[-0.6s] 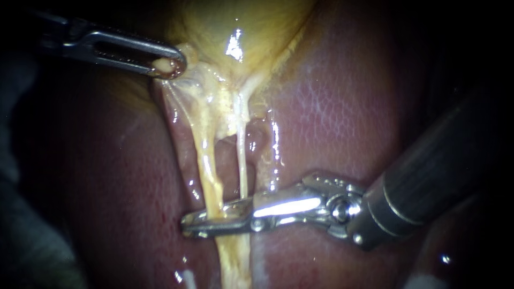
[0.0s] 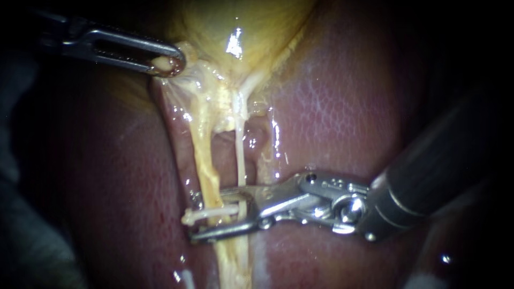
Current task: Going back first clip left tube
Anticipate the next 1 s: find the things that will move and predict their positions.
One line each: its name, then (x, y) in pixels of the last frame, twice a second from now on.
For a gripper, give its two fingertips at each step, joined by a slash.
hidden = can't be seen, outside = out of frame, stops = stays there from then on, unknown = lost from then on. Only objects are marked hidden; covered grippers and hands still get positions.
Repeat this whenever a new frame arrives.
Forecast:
right gripper: (194, 196)/(191, 238) (220, 173)/(214, 222) (293, 148)/(293, 200)

